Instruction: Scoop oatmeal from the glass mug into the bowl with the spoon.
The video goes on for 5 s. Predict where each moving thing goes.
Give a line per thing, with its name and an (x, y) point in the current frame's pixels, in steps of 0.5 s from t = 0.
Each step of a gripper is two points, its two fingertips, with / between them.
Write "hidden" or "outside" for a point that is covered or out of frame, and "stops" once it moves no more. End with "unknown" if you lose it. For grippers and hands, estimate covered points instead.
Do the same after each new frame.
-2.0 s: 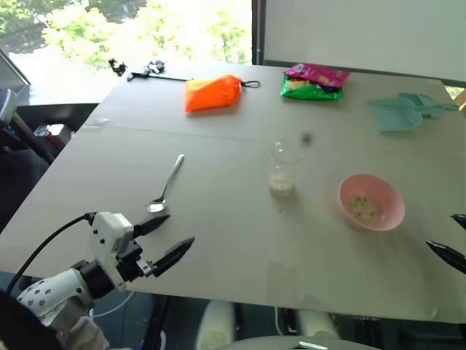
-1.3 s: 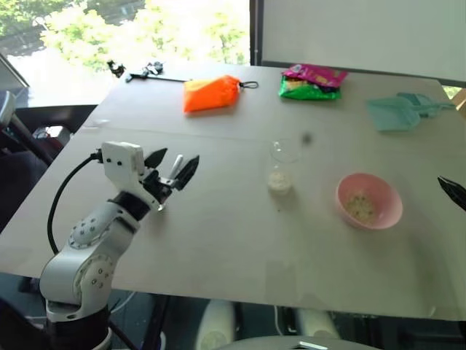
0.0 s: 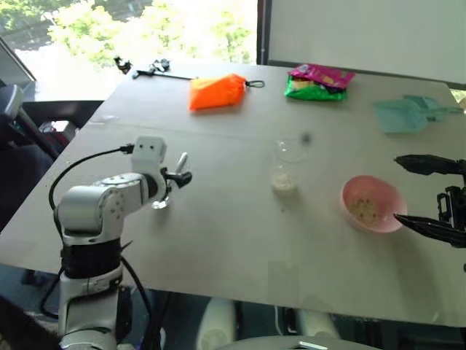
metal spoon: (167, 187) (184, 135) (202, 82) (253, 82) (277, 85) (313, 75) (373, 60) (402, 62) (400, 78) (353, 90) (330, 92)
glass mug with oatmeal: (283, 167) (283, 167) (283, 167) (283, 167) (283, 167) (283, 167) (283, 167) (285, 164) (289, 157) (286, 133) (289, 120)
left gripper: (164, 171)/(191, 174) (181, 126)/(198, 129) (199, 81)/(205, 84) (244, 85)/(250, 92) (263, 91)/(270, 102) (252, 86)/(267, 106) (257, 121)/(271, 140) (268, 133)/(276, 148) (277, 133)/(280, 137) (268, 109)/(271, 113) (266, 96)/(269, 100)
right gripper: (394, 214)/(394, 160) (371, 162)/(385, 122) (347, 110)/(376, 84) (310, 79)/(331, 67) (294, 73)/(303, 67) (329, 54)/(332, 50) (403, 43)/(404, 35) (438, 47)/(437, 38) (435, 65)/(435, 56) (370, 73)/(371, 67) (337, 75)/(339, 70)

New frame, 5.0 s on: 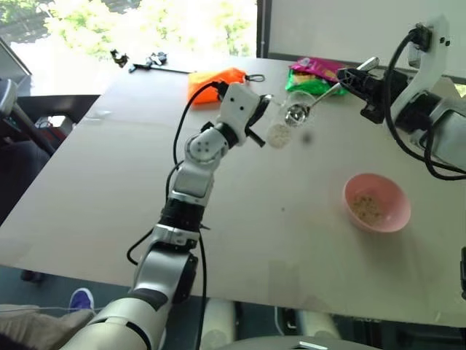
metal spoon: (330, 92) (304, 114) (307, 108) (305, 106) (310, 99) (321, 99) (340, 101) (362, 108) (387, 115) (404, 120) (416, 123)
glass mug with oatmeal: (289, 120) (288, 125) (287, 127) (286, 126) (285, 126) (290, 127) (297, 129) (311, 134) (325, 139) (325, 141) (335, 141)
left gripper: (266, 96)/(269, 100) (267, 100)/(270, 104) (269, 101)/(272, 105) (264, 101)/(267, 104) (263, 102)/(266, 105) (267, 103)/(270, 107) (275, 106)/(277, 109) (289, 108)/(292, 112) (304, 114)/(307, 118) (307, 117)/(310, 120) (321, 114)/(324, 118)
right gripper: (337, 75)/(339, 70) (295, 107)/(298, 104) (299, 100)/(301, 96) (304, 94)/(307, 90) (309, 89)/(312, 84) (324, 88)/(326, 84) (348, 90)/(350, 85) (375, 96)/(376, 91) (405, 106)/(406, 101) (424, 112)/(426, 106) (440, 115)/(441, 109)

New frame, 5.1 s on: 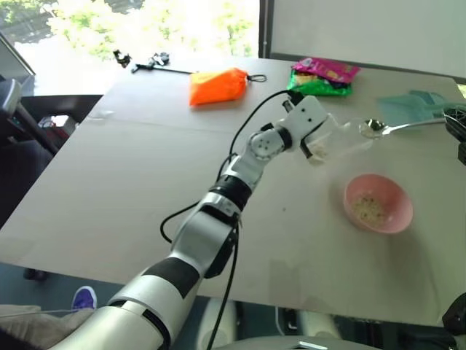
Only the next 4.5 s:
metal spoon: (419, 123) (430, 139) (438, 171) (431, 171) (426, 136) (369, 133) (311, 130) (252, 135) (247, 153) (250, 156)
glass mug with oatmeal: (338, 141) (346, 144) (344, 143) (338, 137) (324, 136) (306, 136) (288, 135) (245, 143) (242, 161) (245, 161)
left gripper: (324, 114)/(327, 117) (332, 117)/(335, 121) (331, 115)/(334, 119) (323, 108)/(326, 112) (305, 110)/(308, 114) (284, 112)/(288, 116) (263, 115)/(268, 118) (220, 132)/(225, 135) (213, 147)/(226, 150) (199, 153)/(226, 157)
right gripper: (443, 115)/(444, 109) (458, 132)/(459, 125) outside (438, 154)/(441, 151) (452, 121)/(454, 116) (387, 112)/(397, 104) (322, 102)/(340, 93) (367, 154)/(398, 130) (390, 202)/(423, 178) (377, 201)/(408, 178)

